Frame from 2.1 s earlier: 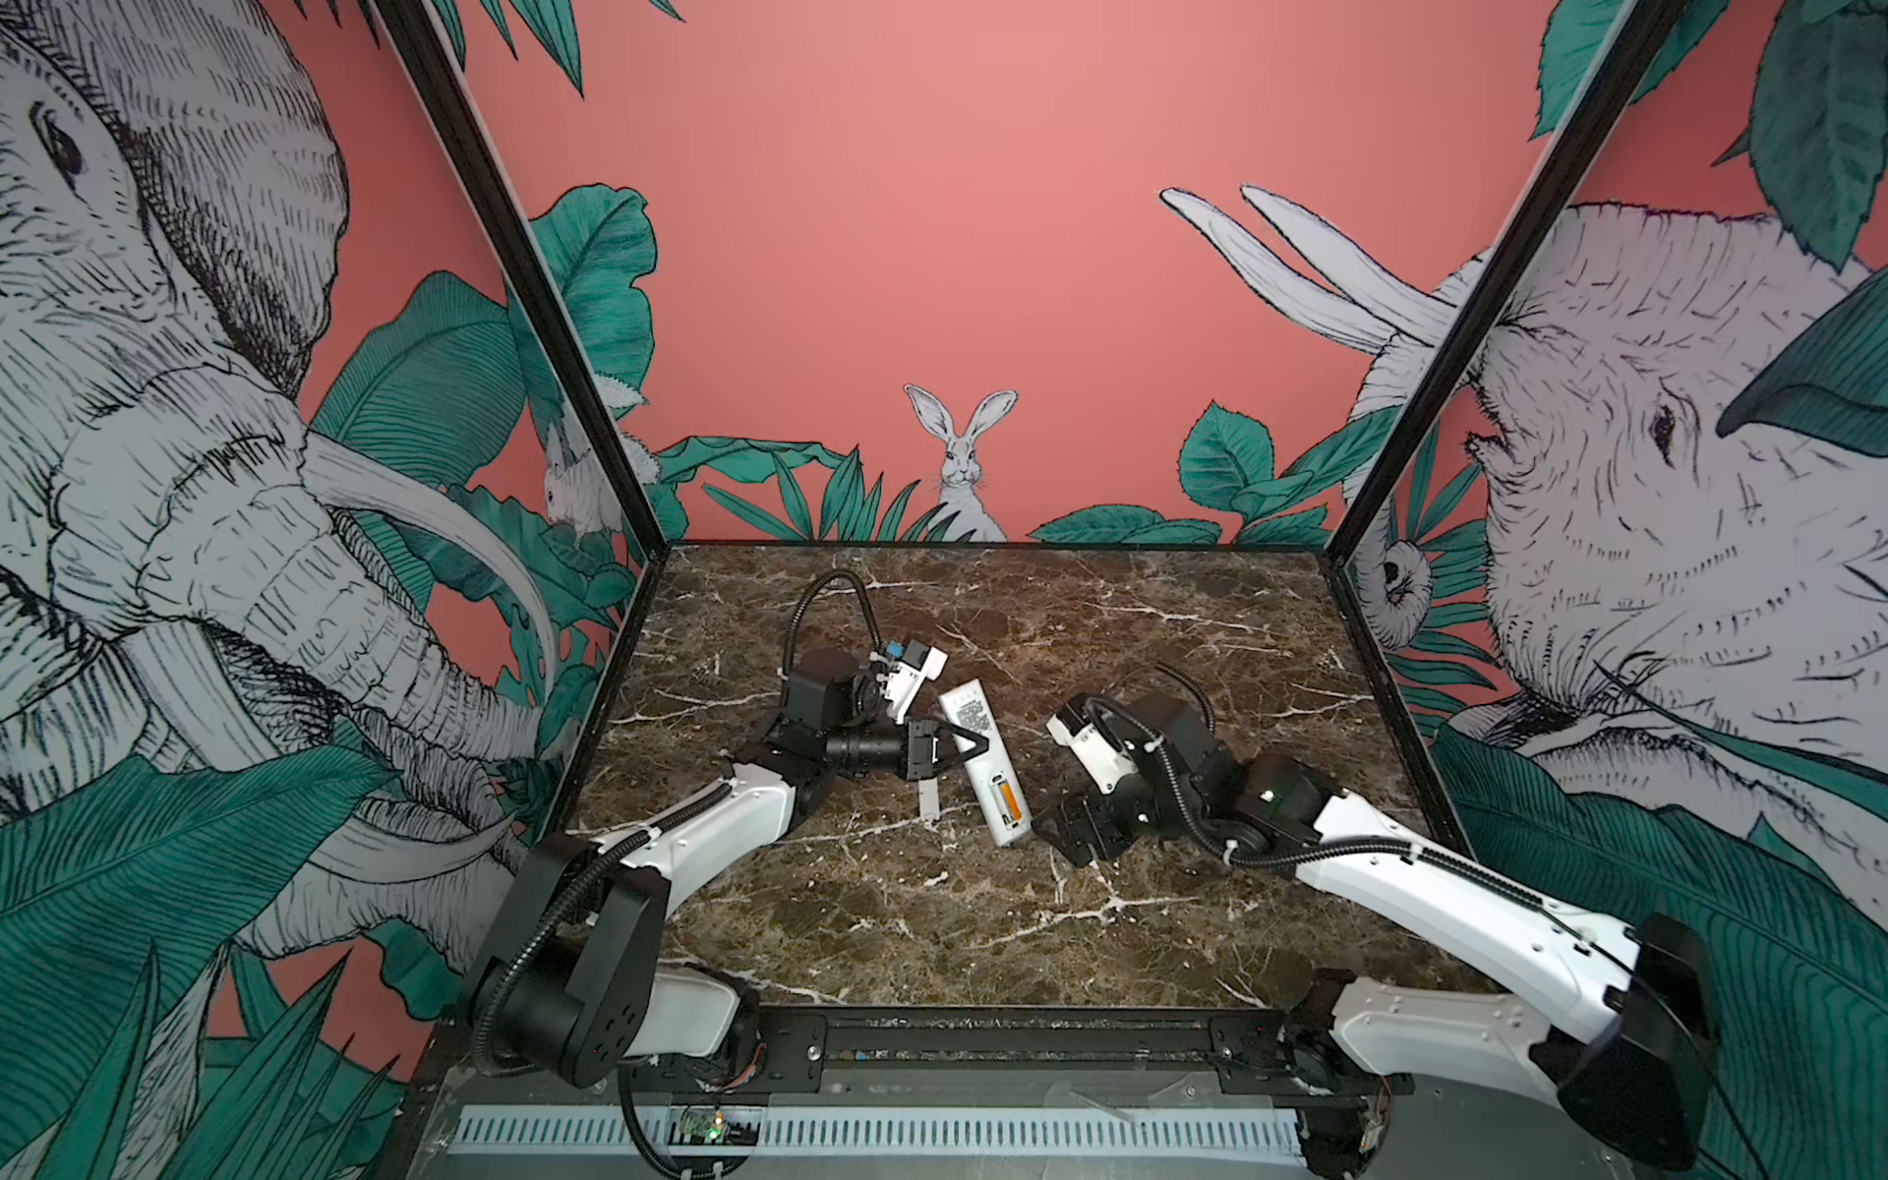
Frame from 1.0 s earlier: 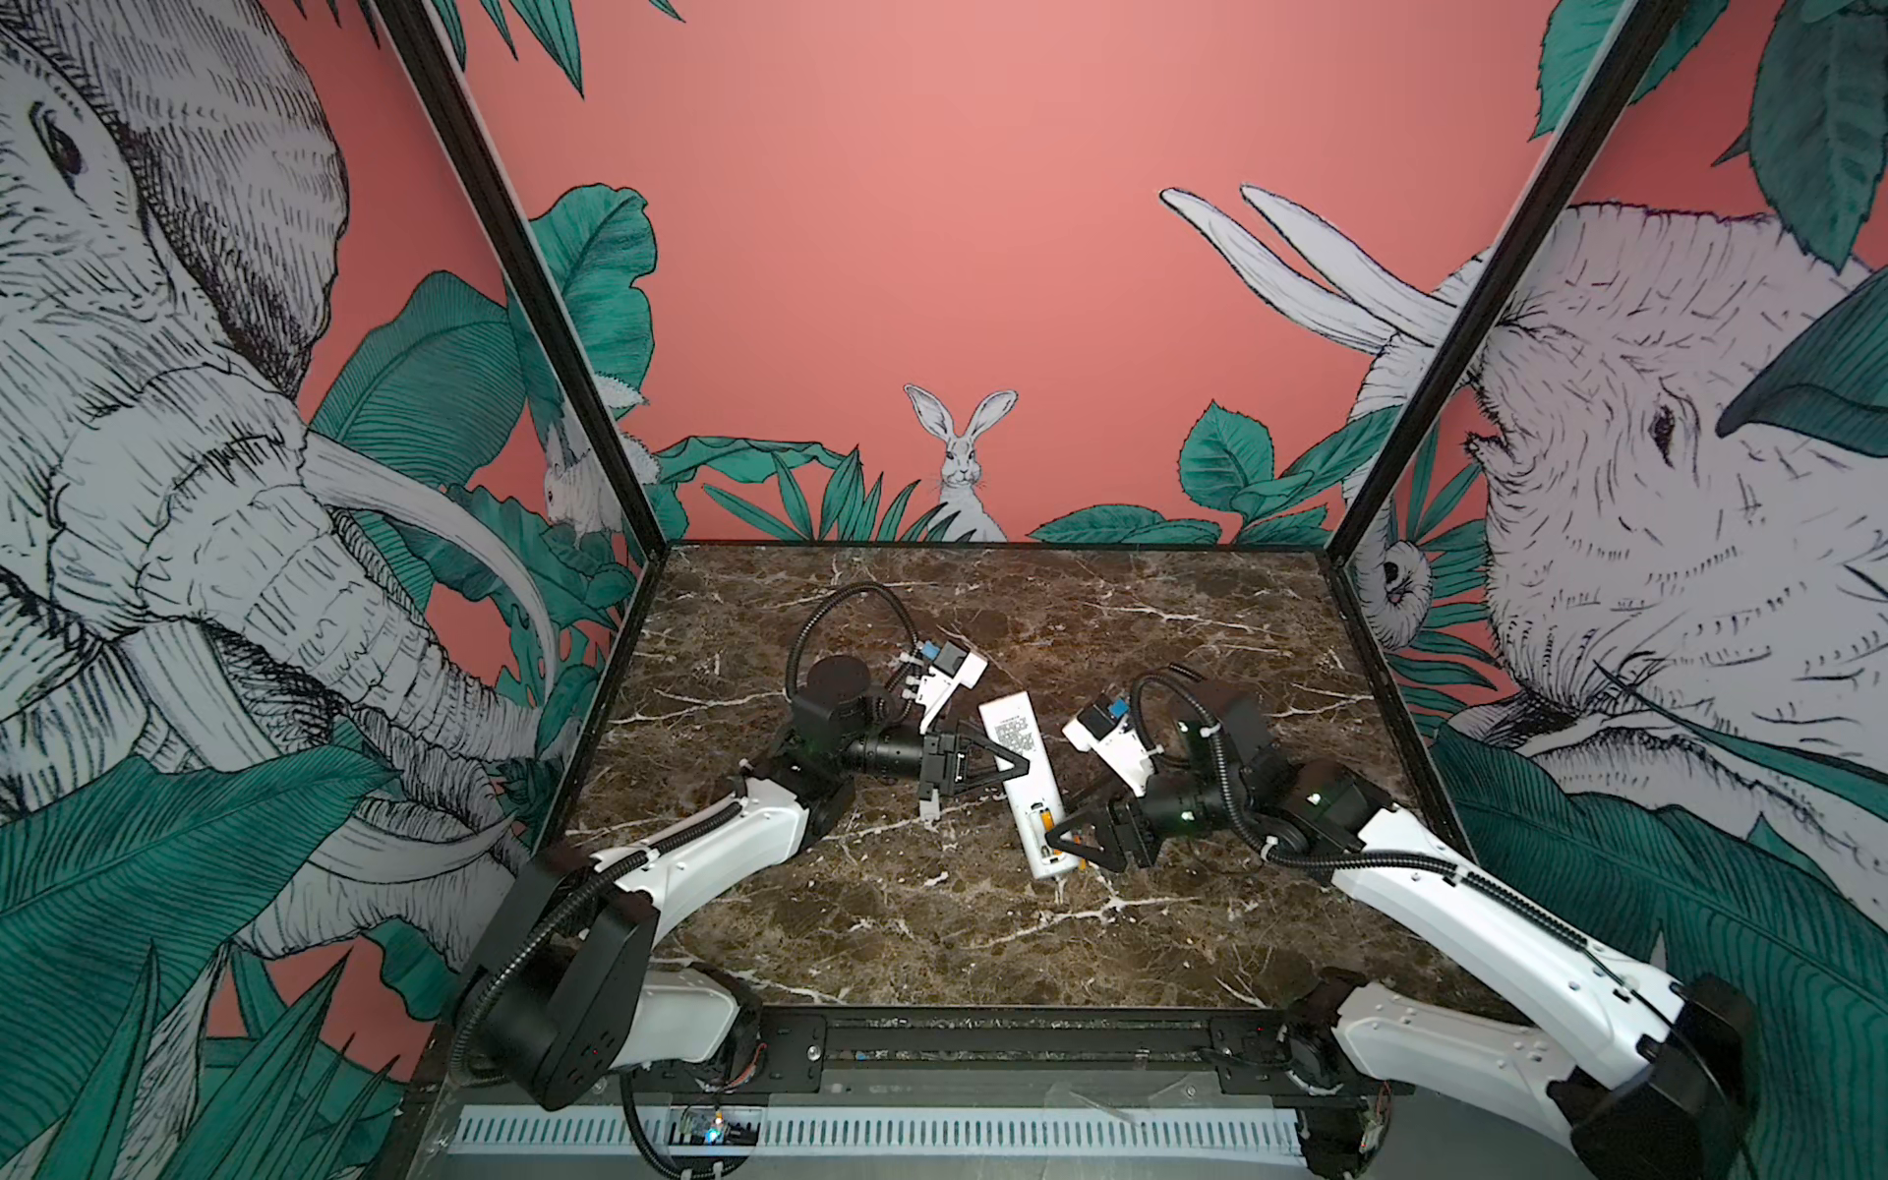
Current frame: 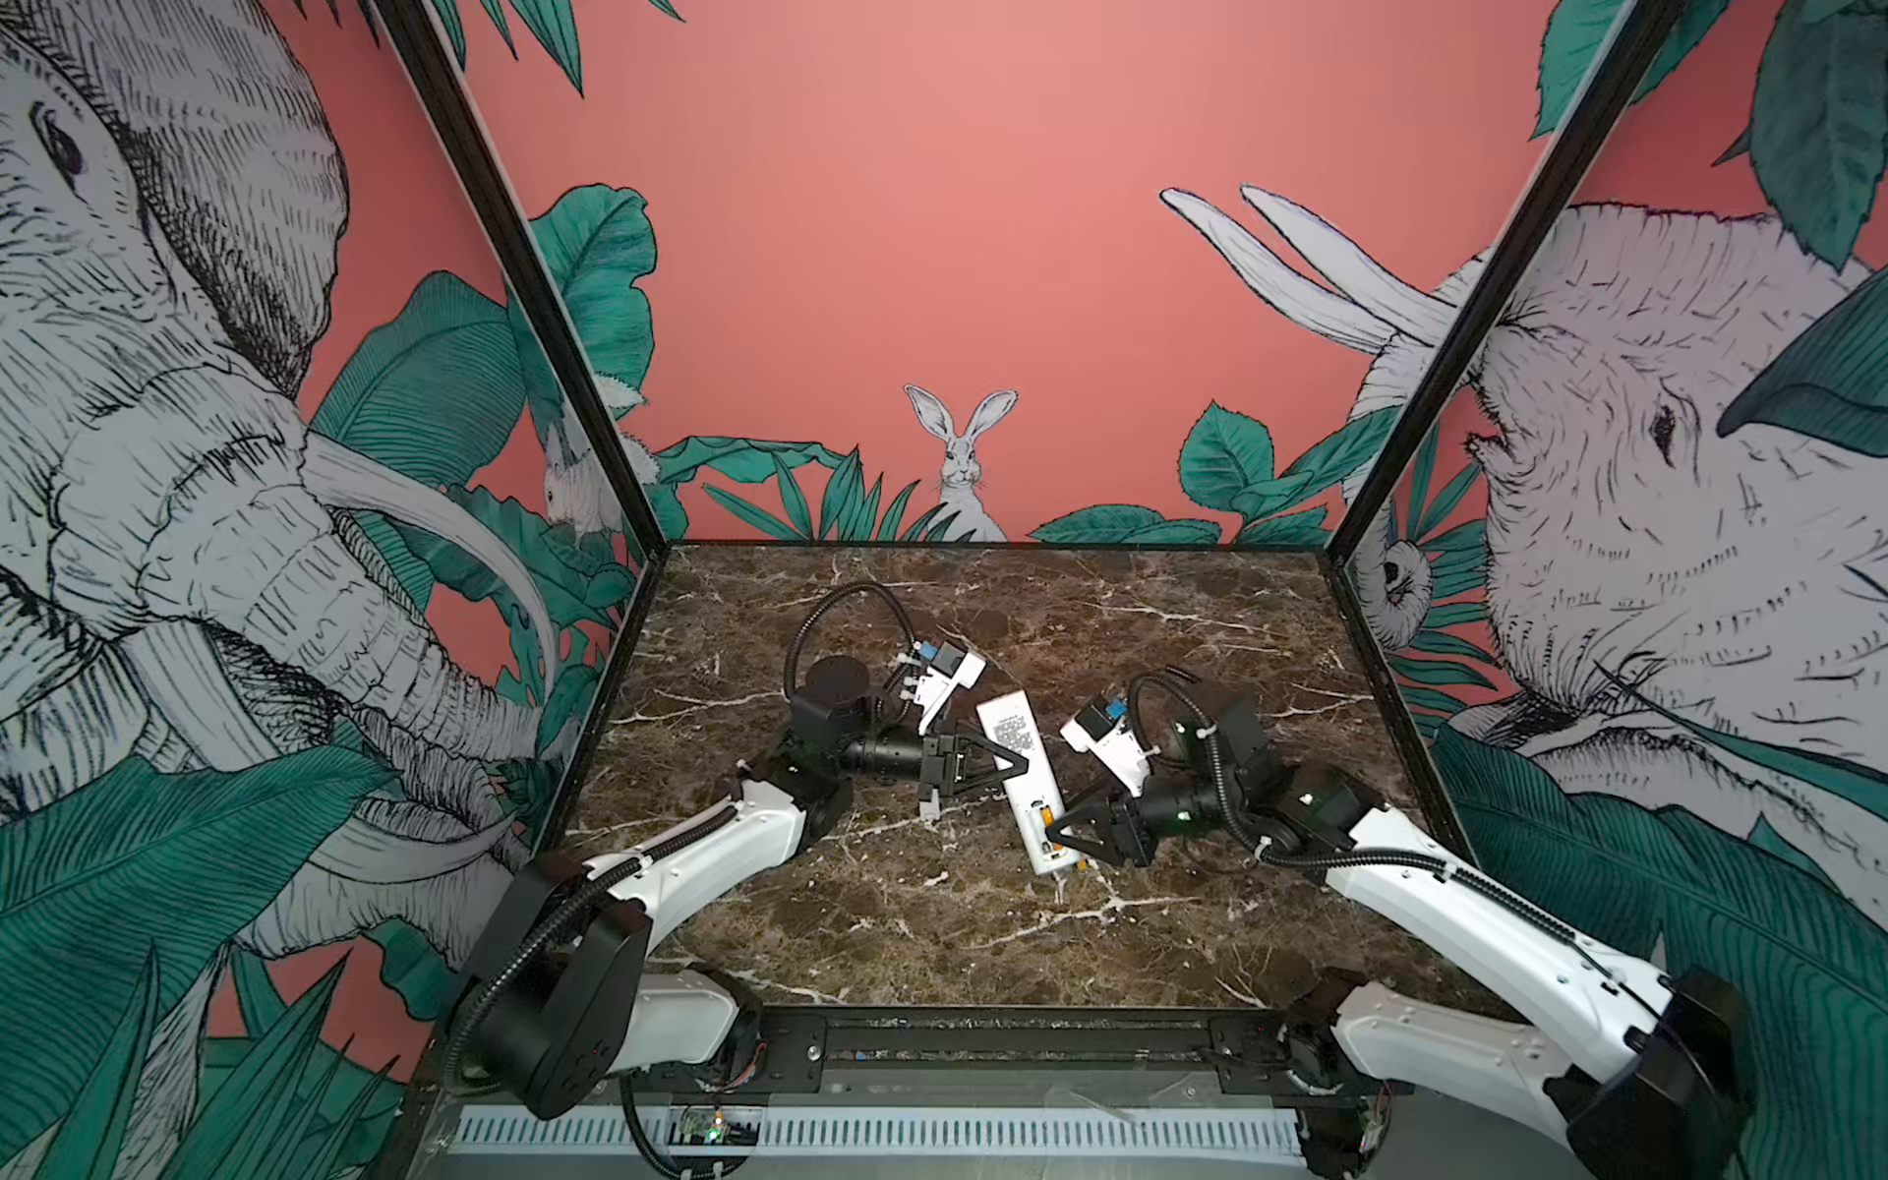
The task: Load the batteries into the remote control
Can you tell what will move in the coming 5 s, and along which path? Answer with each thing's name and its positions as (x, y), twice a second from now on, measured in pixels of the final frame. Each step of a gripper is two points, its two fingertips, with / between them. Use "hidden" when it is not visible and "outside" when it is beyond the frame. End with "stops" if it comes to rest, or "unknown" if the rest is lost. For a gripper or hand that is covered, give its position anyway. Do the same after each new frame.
white remote control: (1027, 782) (1027, 784) (1012, 775) (976, 747) stops
orange battery: (1050, 823) (1050, 825) (1071, 850) (1077, 860) hidden hidden hidden hidden hidden (1079, 855) (1077, 853)
orange battery: (1041, 823) (1041, 825) (1029, 814) (994, 785) stops
robot's left gripper: (1022, 760)/(1023, 765) (1021, 761)/(1022, 766) (1009, 755)/(1013, 759) (963, 726)/(970, 729) stops
robot's right gripper: (1048, 833)/(1059, 816) (1049, 834)/(1059, 817) (1049, 831)/(1080, 796) (1071, 841)/(1117, 825) (1053, 849)/(1091, 835) (1062, 860)/(1087, 850) (1060, 856)/(1078, 849) (1061, 844)/(1076, 837) (1065, 840)/(1074, 837) (1057, 829)/(1064, 825) (1049, 831)/(1065, 822)

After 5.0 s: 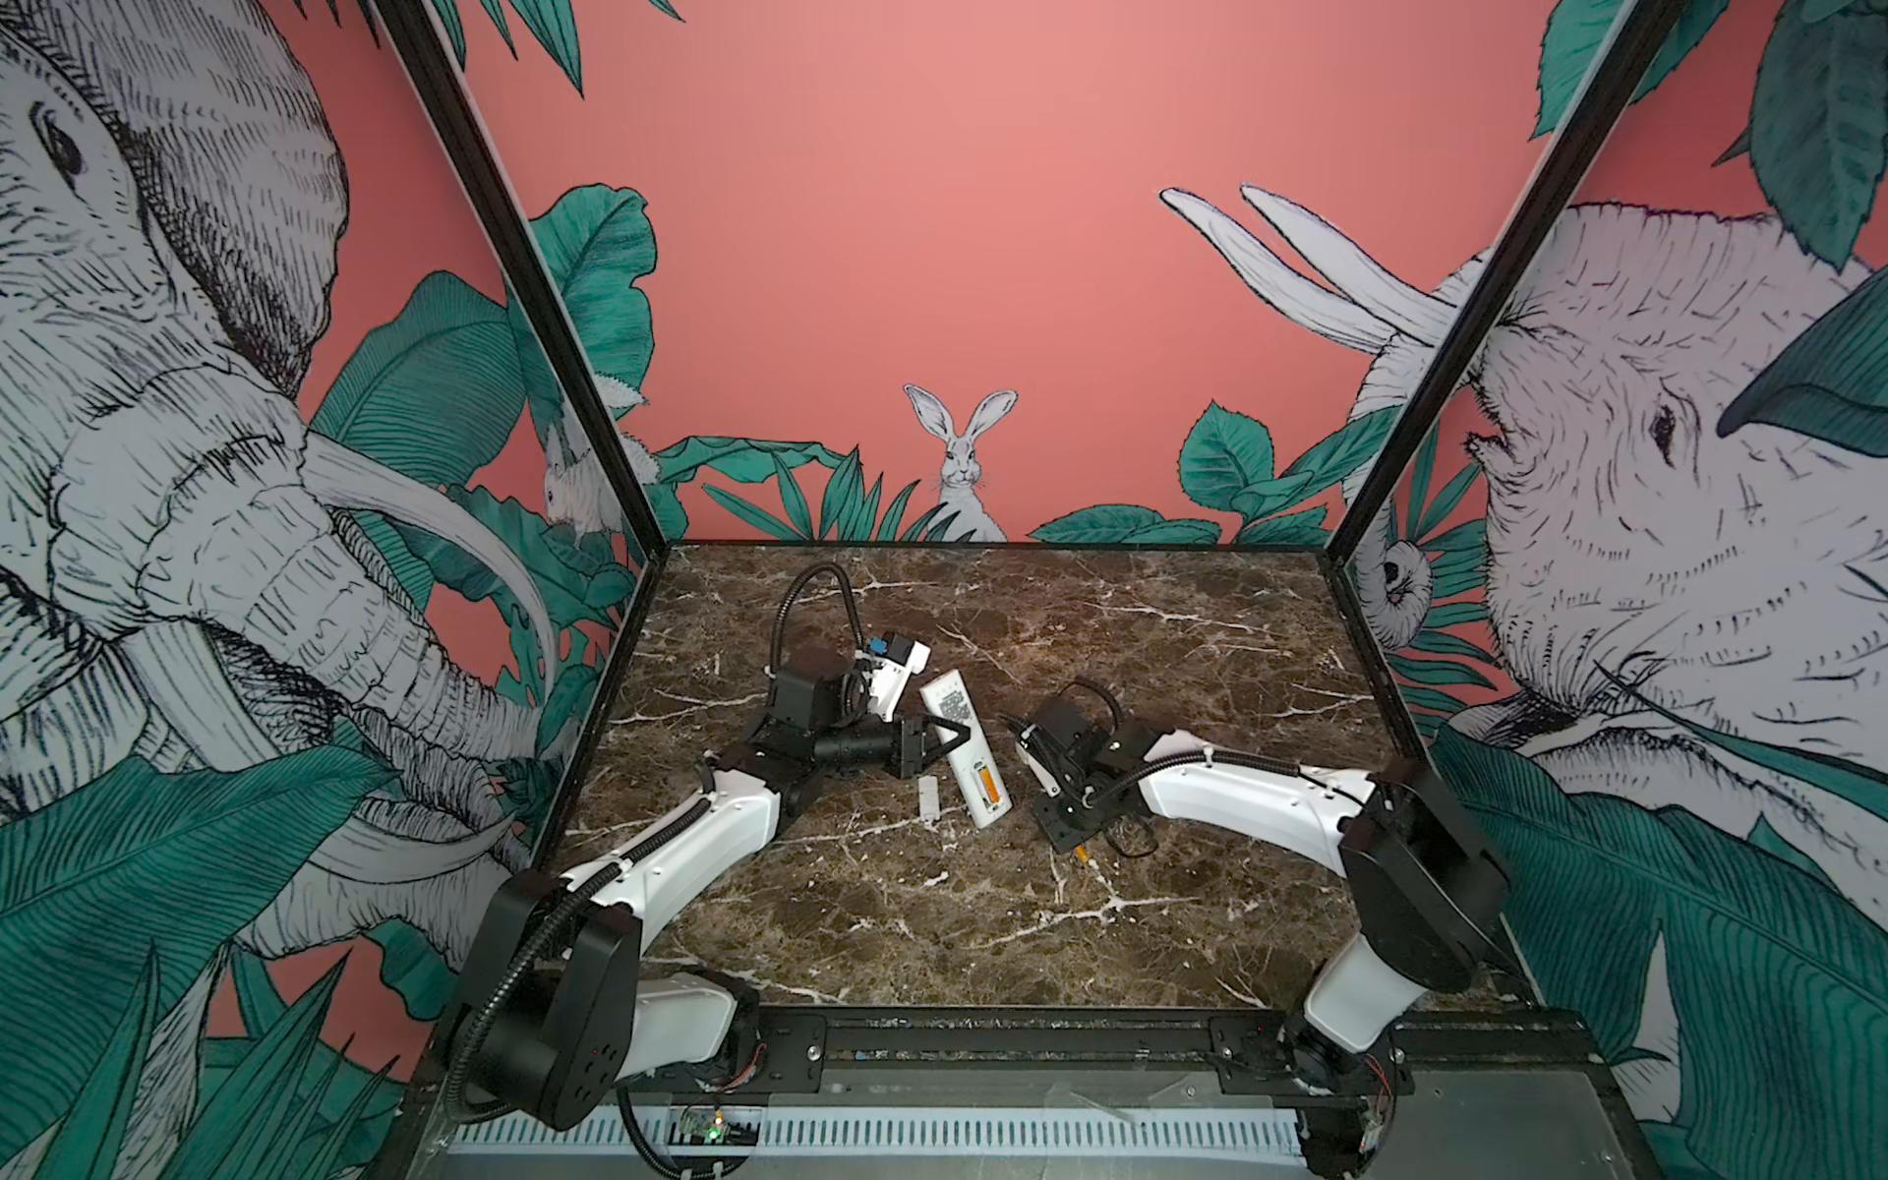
orange battery: (1077, 853) hidden hidden hidden hidden (1015, 781) (1011, 768) (1008, 765) (1005, 770) stops
robot's right gripper: (1049, 831)/(1065, 822) (1061, 844)/(1077, 835) (1061, 840)/(1067, 837) (1048, 800)/(1051, 798) (1010, 765)/(1013, 762) (988, 757)/(991, 752) (997, 761)/(1000, 757) (1003, 766)/(1006, 761) (1001, 776)/(1010, 763) (1000, 763)/(1015, 745) (991, 771)/(1004, 758)

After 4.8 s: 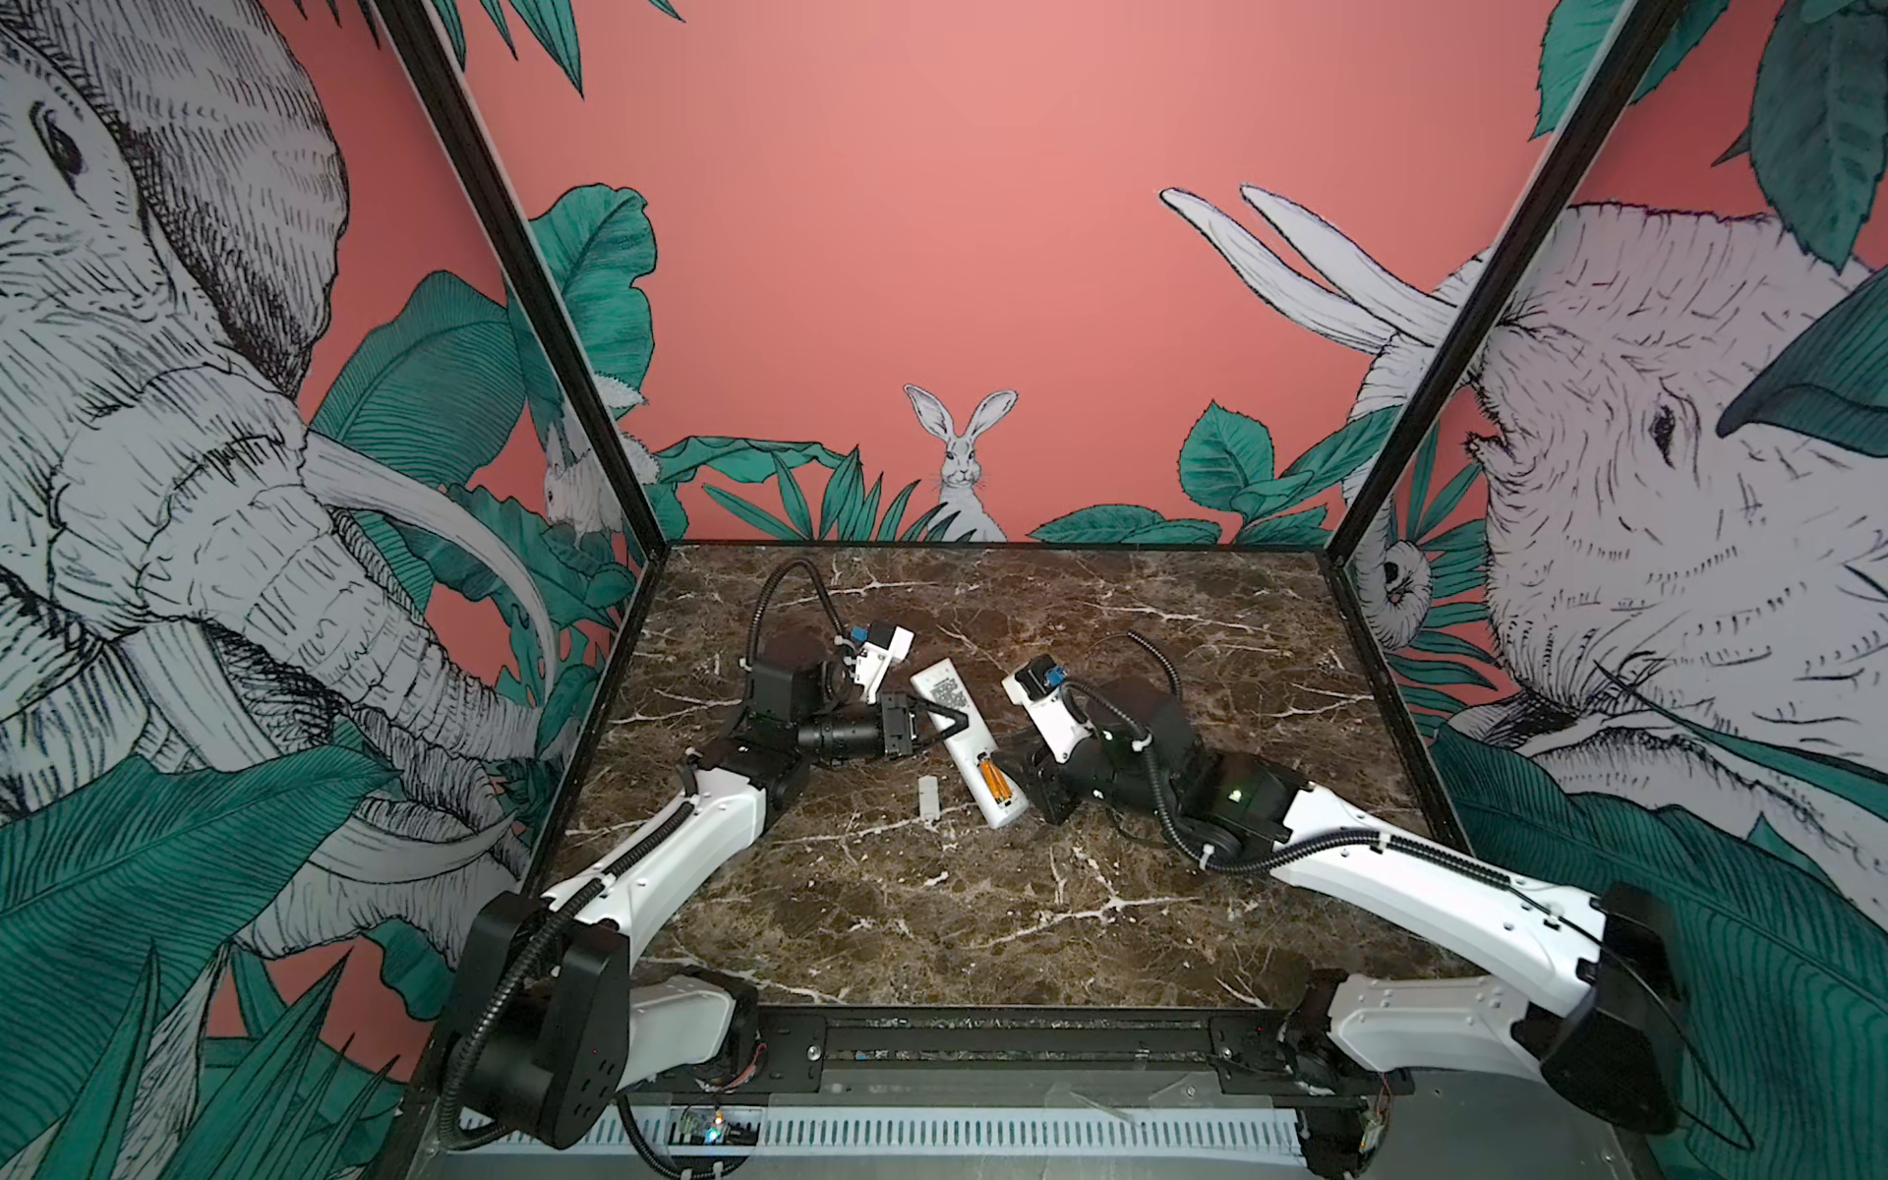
robot's right gripper: (989, 762)/(1004, 748) (983, 775)/(995, 763) (977, 776)/(985, 768) (975, 770)/(975, 769) (970, 762)/(970, 762) (963, 763)/(965, 762) (961, 769)/(968, 763) (960, 763)/(967, 756) (960, 765)/(969, 757) (967, 758)/(972, 754) (980, 735)/(984, 730)

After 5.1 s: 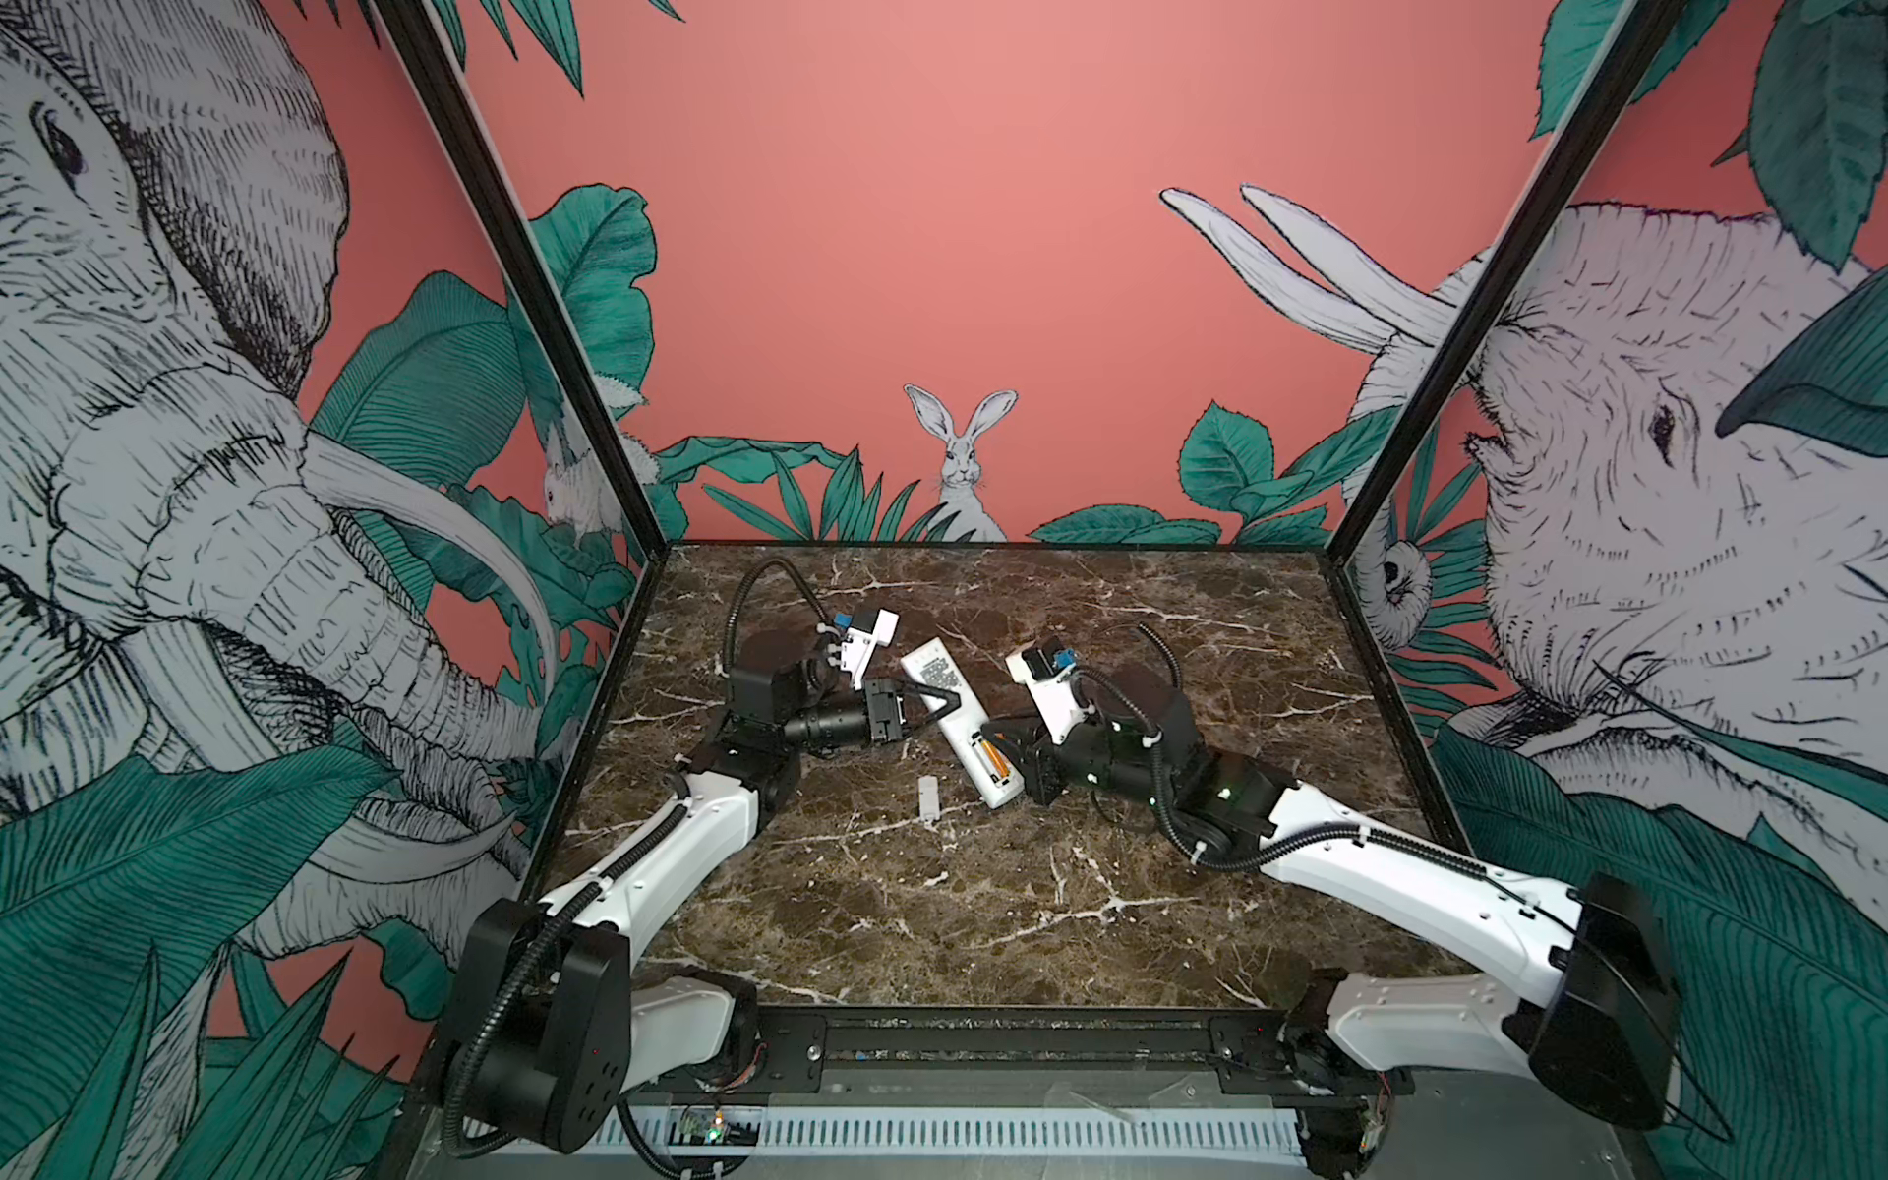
robot's right gripper: (979, 733)/(984, 729) (966, 728)/(971, 724) (975, 741)/(981, 735) (980, 741)/(982, 739) (985, 752)/(987, 749) (986, 759)/(990, 754) (986, 758)/(994, 748) (968, 751)/(980, 737) (959, 767)/(973, 751) (953, 771)/(963, 760) (950, 773)/(956, 766)

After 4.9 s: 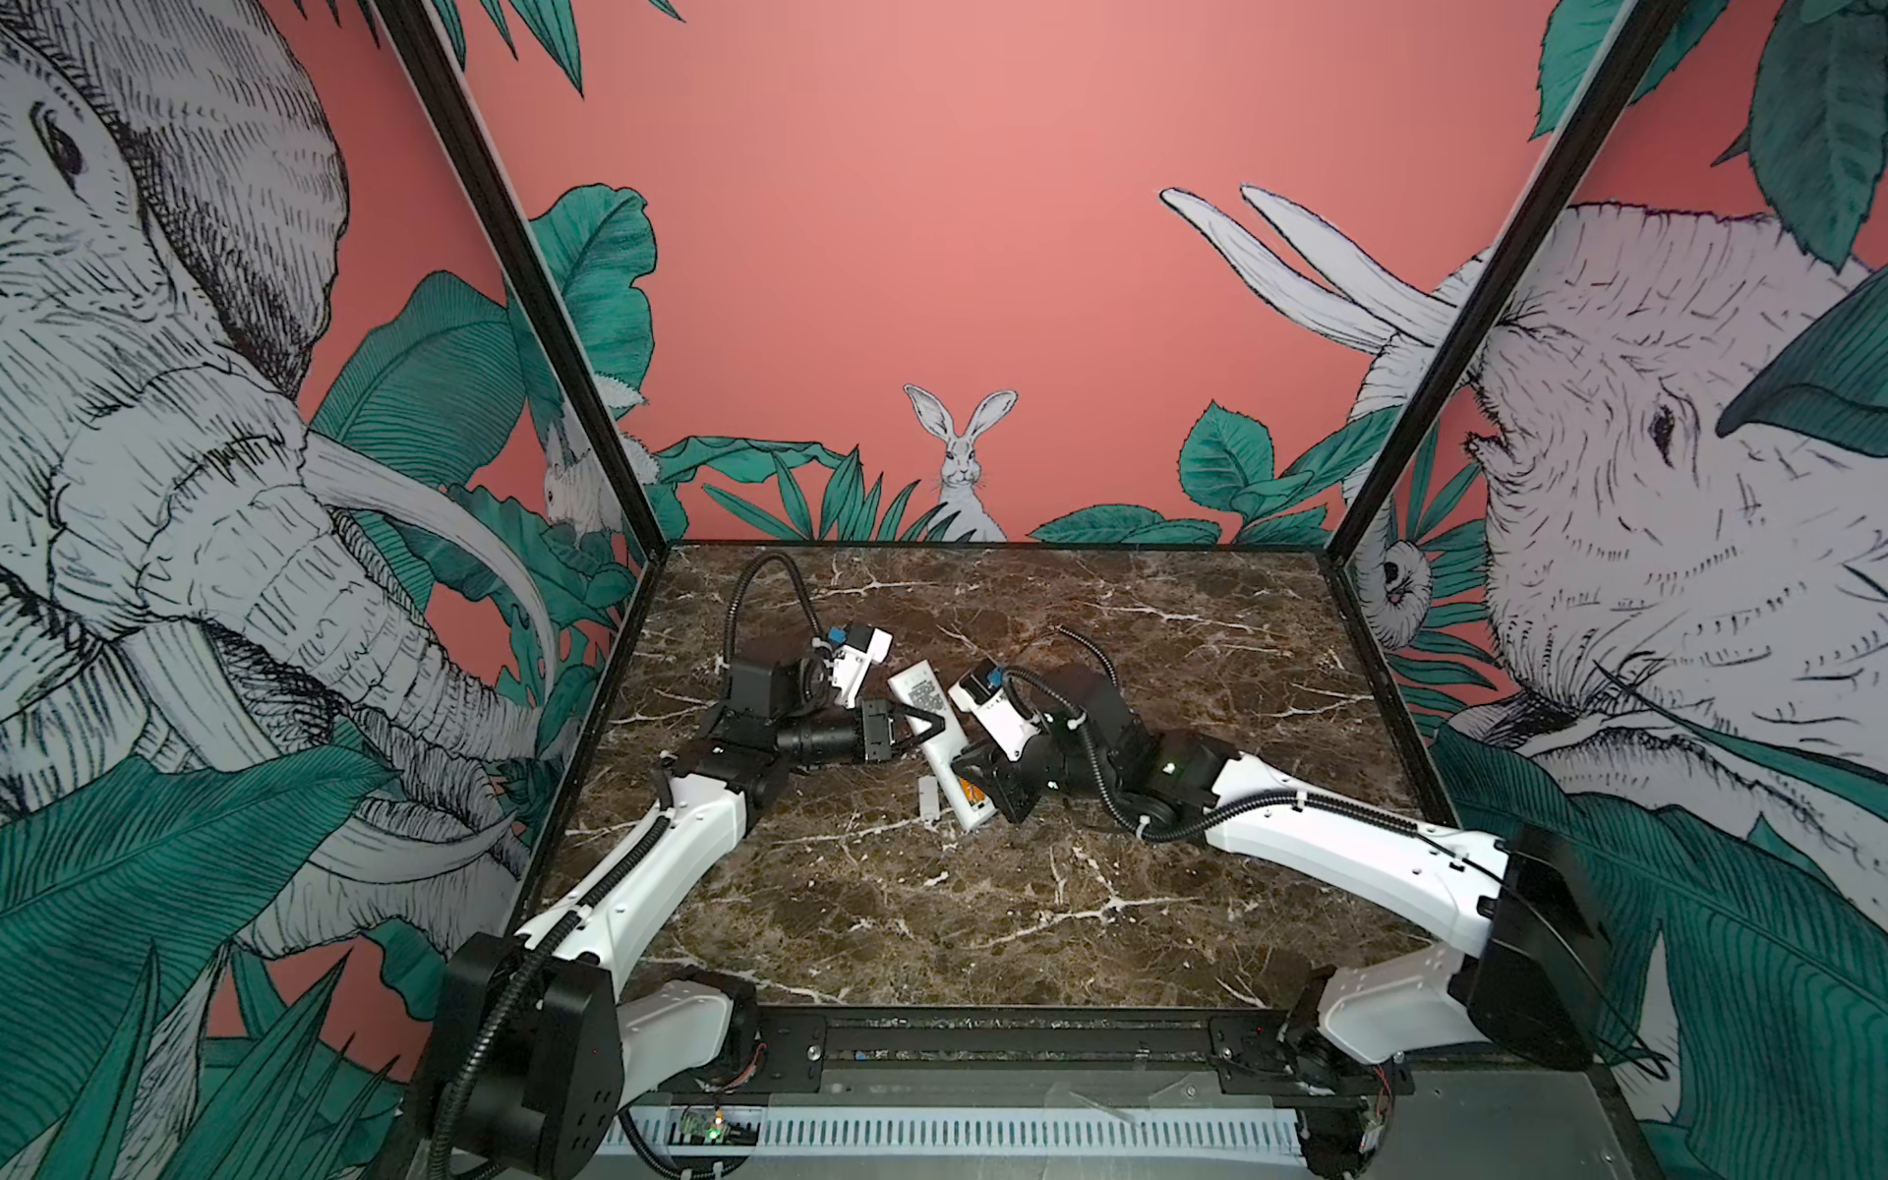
white remote control: (944, 743) (942, 742) (938, 737) (935, 729) (941, 720) (938, 735) (896, 736) (835, 725) (802, 725) stops
orange battery: (971, 785) (970, 782) (968, 776) (965, 767) (968, 755) (962, 776) (916, 777) (853, 771) (820, 772) (817, 770) (832, 766)
orange battery: (962, 788) (961, 785) (959, 779) (956, 770) (959, 758) (954, 779) (908, 780) (847, 774) (817, 772) stops
robot's left gripper: (934, 723)/(939, 722) (934, 721)/(939, 720) (932, 714)/(937, 713) (931, 705)/(936, 703) (934, 697)/(939, 696) (934, 711)/(939, 713) (886, 717)/(895, 719) (826, 712)/(838, 713) (788, 717)/(800, 717) (793, 717)/(806, 717) (804, 716)/(816, 716)
robot's right gripper: (950, 772)/(957, 764) (950, 771)/(952, 768) (949, 769)/(950, 767) (954, 768)/(955, 767) (972, 787)/(978, 780) (1008, 798)/(1038, 773) (1000, 824)/(1058, 792) (958, 820)/(1014, 793) (908, 803)/(958, 781) (909, 808)/(939, 794) (948, 817)/(965, 807)

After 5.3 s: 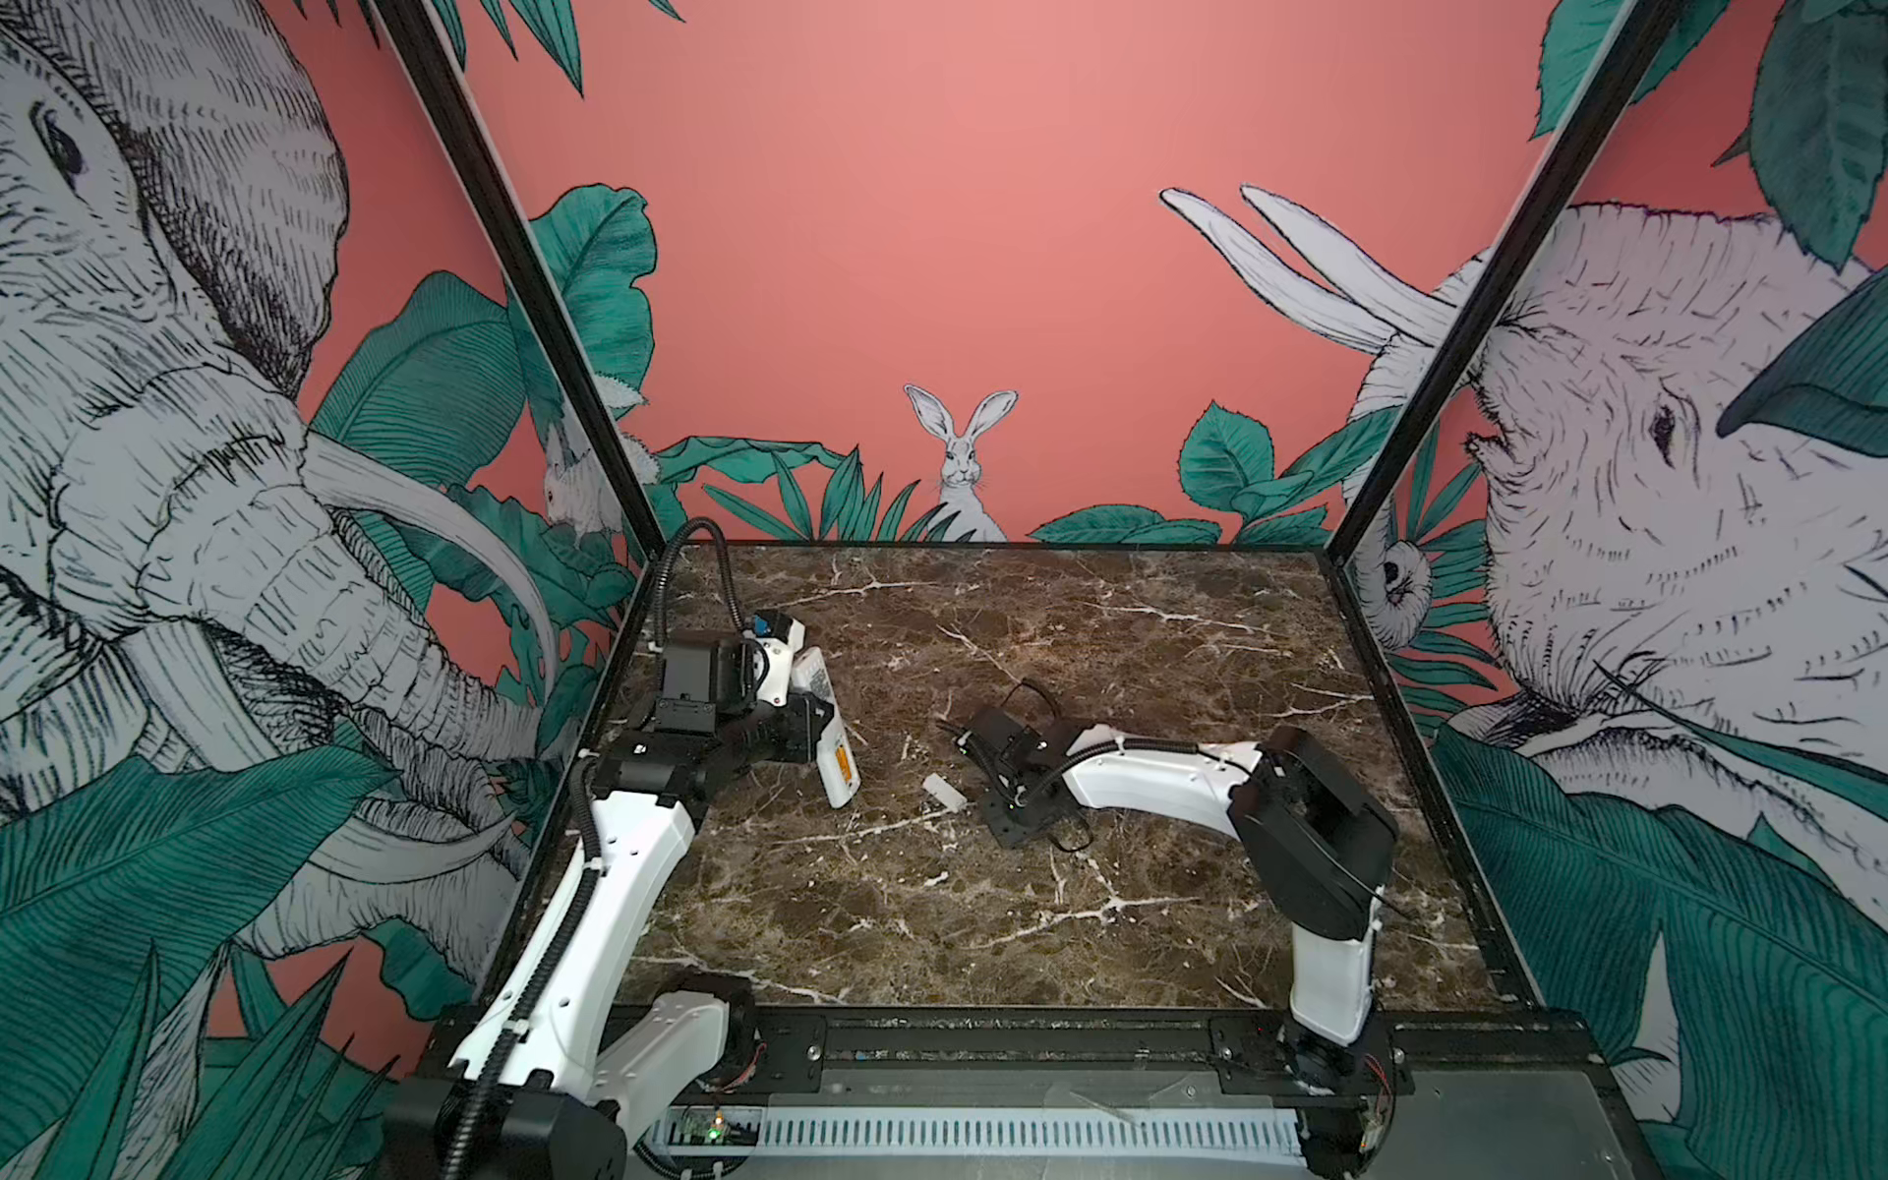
white remote control: (826, 729) (861, 767) (871, 800) (868, 826) stops
orange battery: (844, 761) (885, 799) (892, 829) (893, 849) (879, 857) stops
orange battery: (838, 764) (876, 802) (885, 832) (887, 852) (871, 860) stops
small white battery cover: (944, 794) (944, 794) (944, 794) (944, 794) (944, 794) (944, 794) (944, 794) (958, 786) (984, 771) (992, 758) (988, 749)
robot's left gripper: (817, 708)/(829, 709) (855, 748)/(864, 746) (868, 798)/(876, 794) (844, 810)/(861, 800) (823, 819)/(852, 797) (811, 800)/(847, 777) (818, 796)/(854, 772) (839, 776)/(874, 754) (941, 727)/(968, 731) (992, 701)/(999, 719) (992, 707)/(991, 727)
robot's right gripper: (1008, 828)/(1024, 820) (1019, 832)/(1042, 820) (1001, 841)/(1029, 824) (957, 822)/(985, 804) (938, 814)/(962, 796) (945, 815)/(959, 805) (952, 811)/(955, 809) (965, 811)/(968, 808) (1002, 781)/(1004, 780) (1001, 781)/(1002, 780) (992, 759)/(993, 758)

